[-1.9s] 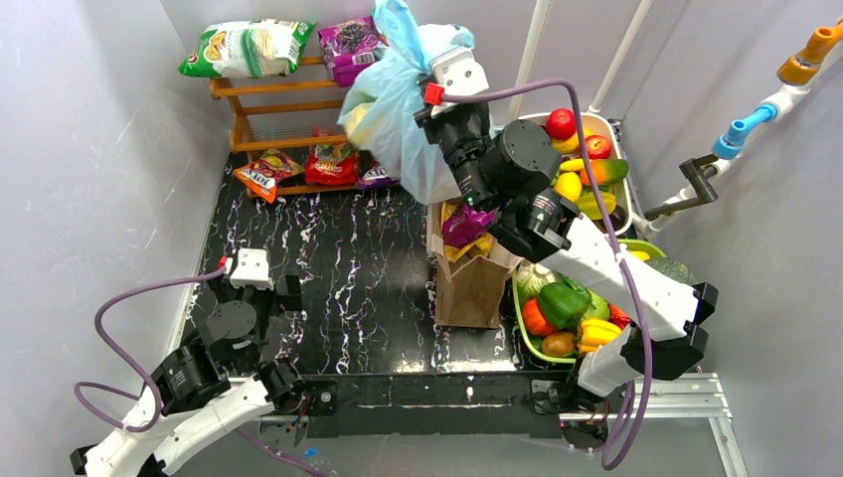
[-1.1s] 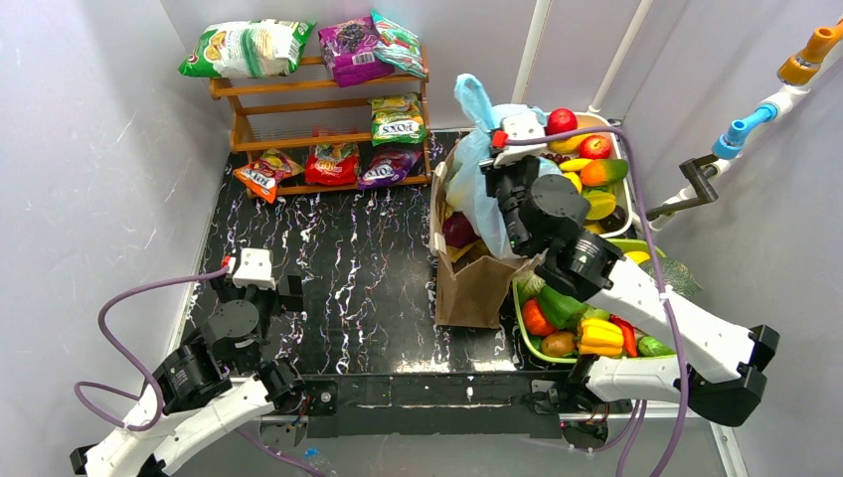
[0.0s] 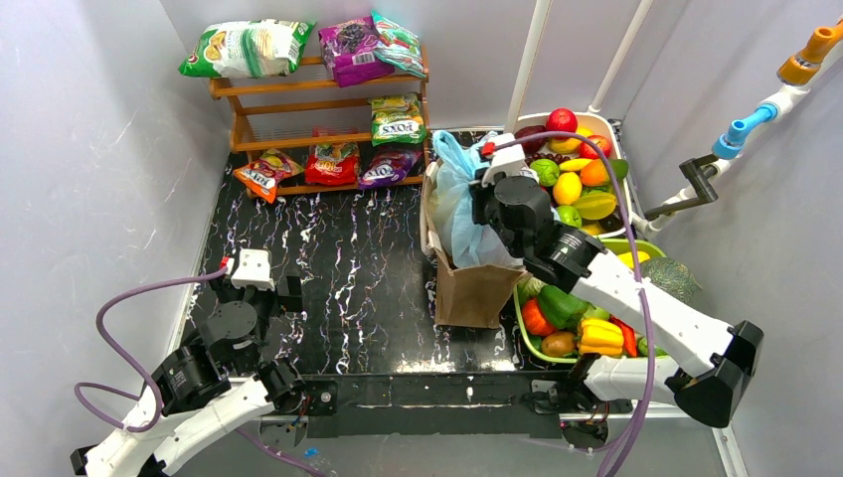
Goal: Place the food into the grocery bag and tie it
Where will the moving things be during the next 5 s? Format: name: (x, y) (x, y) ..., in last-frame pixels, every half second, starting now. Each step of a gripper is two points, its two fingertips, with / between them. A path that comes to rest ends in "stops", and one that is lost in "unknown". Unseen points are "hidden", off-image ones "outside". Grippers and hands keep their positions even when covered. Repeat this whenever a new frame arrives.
light blue plastic bag of food: (477, 211) (479, 215) (473, 222) (461, 230) (464, 233) (470, 233) (474, 233) (474, 233) stops
robot's left gripper: (248, 265)/(295, 269) (248, 265)/(295, 269) (248, 265)/(295, 269) (248, 265)/(295, 269) (248, 265)/(295, 270) (266, 248)/(313, 255) (331, 224)/(375, 232) (378, 211)/(417, 218) (387, 209)/(417, 210) (414, 217)/(414, 217) (413, 214)/(413, 214)
robot's right gripper: (474, 186)/(474, 186) (493, 209)/(493, 209) (470, 246)/(470, 246) (449, 269)/(449, 269) (456, 278)/(457, 278) (453, 257)/(483, 244) (503, 223)/(542, 217) (536, 231)/(571, 234) (538, 228)/(556, 230) (536, 225)/(536, 225) (501, 228)/(501, 228)

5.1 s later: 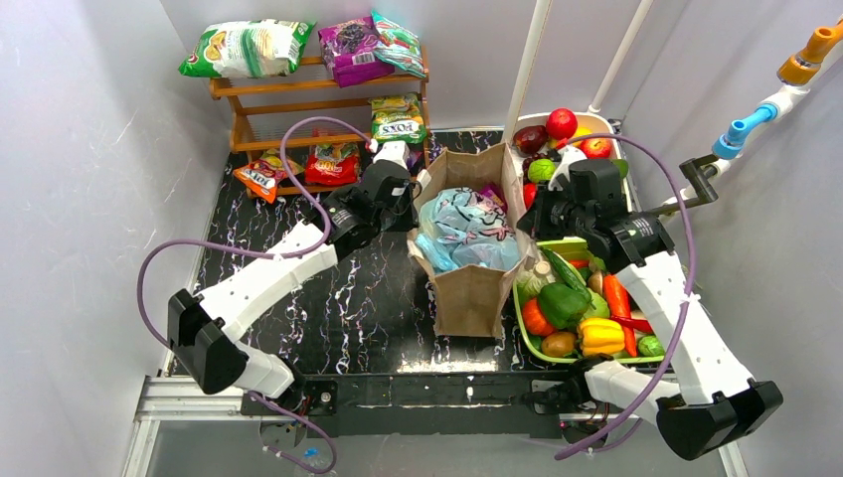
light blue plastic bag of food: (466, 235) (438, 251) (411, 267) (403, 268) (360, 262) (292, 267) (231, 276) (247, 290) (262, 302) stops
brown paper grocery bag: (470, 241) (440, 257) (411, 272) (405, 274) (369, 274) (307, 267) (251, 276) (256, 286) (262, 294) stops
magenta snack packet: (486, 200) (456, 210) (425, 220) (415, 223) (366, 224) (284, 224) (221, 240) (224, 250) (228, 260) stops
robot's left gripper: (416, 212)/(416, 212) (409, 217)/(409, 217) (399, 245)/(399, 245) (386, 243)/(386, 243) (318, 238)/(318, 238) (240, 261)/(240, 261) (188, 289)/(194, 286) (162, 299)/(203, 276) (186, 279)/(230, 263) (231, 263)/(277, 257) (258, 267)/(303, 271)
robot's right gripper: (519, 223)/(519, 223) (464, 242)/(464, 242) (424, 249)/(424, 249) (430, 247)/(430, 247) (372, 227)/(372, 227) (293, 214)/(293, 214) (243, 226)/(243, 226) (260, 242)/(277, 219) (321, 219)/(345, 197) (409, 249)/(437, 234) (479, 266)/(509, 256)

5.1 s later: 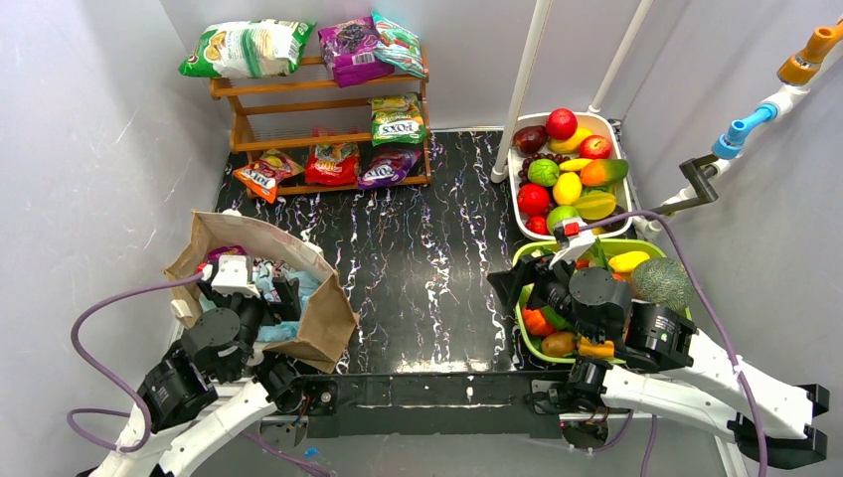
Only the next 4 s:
robot's right gripper: (488, 274)/(520, 266) (483, 279)/(515, 269) (481, 284)/(512, 274) (476, 286)/(507, 275) (469, 287)/(501, 276) stops

